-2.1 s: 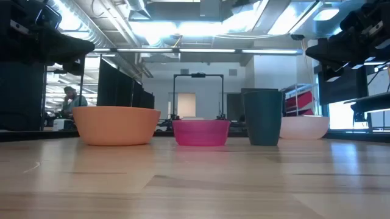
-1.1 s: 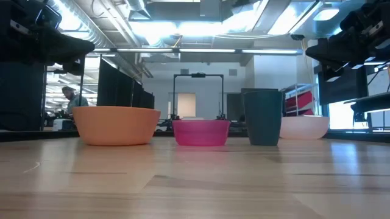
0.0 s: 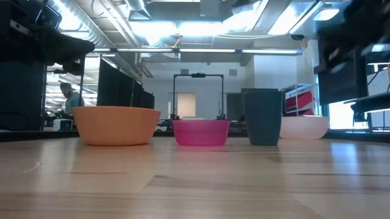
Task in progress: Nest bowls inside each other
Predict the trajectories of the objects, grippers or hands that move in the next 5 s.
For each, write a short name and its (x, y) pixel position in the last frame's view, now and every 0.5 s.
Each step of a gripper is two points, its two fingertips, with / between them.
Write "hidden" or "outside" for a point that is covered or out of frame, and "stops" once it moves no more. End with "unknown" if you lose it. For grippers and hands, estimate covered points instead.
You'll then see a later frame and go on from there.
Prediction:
red cup: hidden hidden hidden hidden hidden hidden hidden (352, 42) (280, 53) (263, 61) (266, 78)
robot's right gripper: (315, 35)/(315, 35) outside outside outside outside outside outside (310, 26)/(310, 26) (253, 51)/(253, 51) (256, 54)/(256, 54) (261, 69)/(261, 69)

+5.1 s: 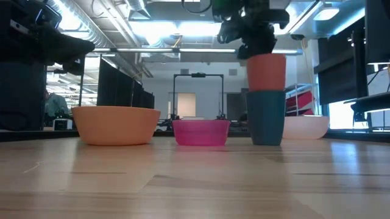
red cup: (266, 82) (281, 98) (296, 98) (307, 98) stops
dark teal cup: (266, 117) (282, 117) (297, 117) (307, 117) stops
magenta bowl: (201, 133) (201, 133) (201, 133) (201, 133) (201, 133) (201, 133) (201, 133) (201, 133) (201, 133) (201, 133) (197, 125)
robot's right gripper: (260, 73)/(260, 73) (273, 87)/(273, 87) (299, 86)/(299, 86) (301, 87)/(299, 89) (298, 64)/(292, 70) (229, 16)/(225, 27) (211, 23)/(206, 33) (210, 84)/(206, 89) (215, 120)/(211, 122) (207, 127)/(204, 128) (205, 129)/(204, 130)

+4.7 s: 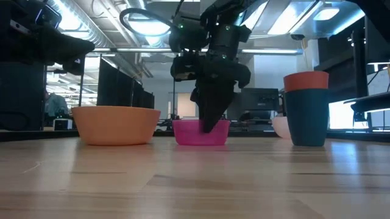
magenta bowl: (201, 133) (193, 118) (160, 64) hidden hidden hidden hidden hidden hidden hidden hidden
robot's left gripper: (94, 49)/(94, 49) (94, 49)/(94, 49) (94, 48)/(94, 48) (95, 42)/(95, 42) (95, 42)/(95, 42) (95, 42)/(95, 42) (95, 42)/(95, 42) (95, 42)/(95, 42) (95, 40)/(95, 40) (95, 40)/(95, 40) (93, 27)/(91, 23)
robot's right gripper: (208, 129)/(204, 130) (200, 122)/(200, 122) (169, 42)/(169, 42) outside outside outside outside outside outside outside outside

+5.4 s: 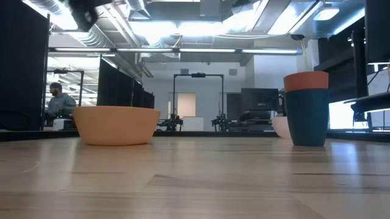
pale pink bowl: (300, 127) (300, 127) (300, 127) (300, 127) (273, 113) (246, 99) (227, 96) (223, 110) (218, 125) stops
orange bowl: (116, 125) (116, 125) (116, 125) (116, 125) (116, 125) (116, 125) (116, 125) (116, 125) (116, 125) (116, 125) (136, 113)
robot's left gripper: (116, 1)/outside (137, 14)/(136, 2) (136, 12)/(136, 0) (136, 14)/(136, 3) (135, 12)/(134, 1) (134, 9)/outside (134, 10)/outside (131, 15)/(130, 4) (131, 15)/(130, 5) (107, 21)/(106, 12) (100, 29)/(100, 21)
robot's right gripper: outside (299, 40)/(301, 40) (290, 95)/(293, 94) (284, 109)/(287, 109) (283, 122)/(284, 121) (259, 99)/(259, 99) (223, 87)/(223, 87) (222, 115)/(222, 116) (174, 46)/(173, 58) (145, 87)/(141, 90) (143, 124)/(141, 124)

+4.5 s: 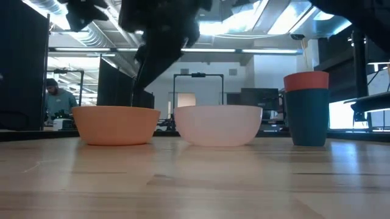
orange bowl: (116, 125) (136, 113) (156, 100) (175, 87) (193, 63) (228, 76) (231, 91) (225, 103) (224, 111) (224, 117) (224, 123)
robot's left gripper: (107, 21)/(106, 12) (100, 29)/(100, 21) (100, 31)/(101, 24) (98, 32)/(99, 25) (89, 25)/(90, 17) (90, 23)/(90, 15) (90, 23)/(90, 15) (92, 23)/(92, 15) (99, 29)/(99, 21) (101, 90)/(101, 89) (108, 103)/(108, 103)
robot's right gripper: (145, 87)/(141, 90) (143, 124)/(141, 124) (148, 96)/(148, 96) (183, 82)/(183, 82) (199, 55)/(199, 55) (227, 75)/(227, 75) (223, 87)/(223, 87) (223, 101)/(222, 102) (217, 52)/(217, 58) outside outside

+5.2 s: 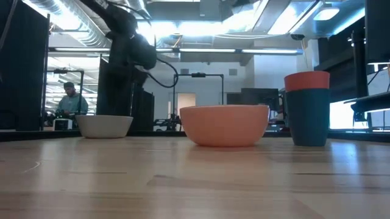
grey bowl: (104, 126) (104, 126) (129, 100) (189, 43) (221, 77) (221, 97) (217, 114) stops
robot's left gripper: (110, 108)/(110, 108) (110, 120)/(110, 120) (128, 91)/(128, 91) (182, 35)/(182, 35) (209, 69)/(209, 69) (210, 89)/(210, 89) (210, 94)/(207, 94) (112, 15)/(98, 1) outside outside outside

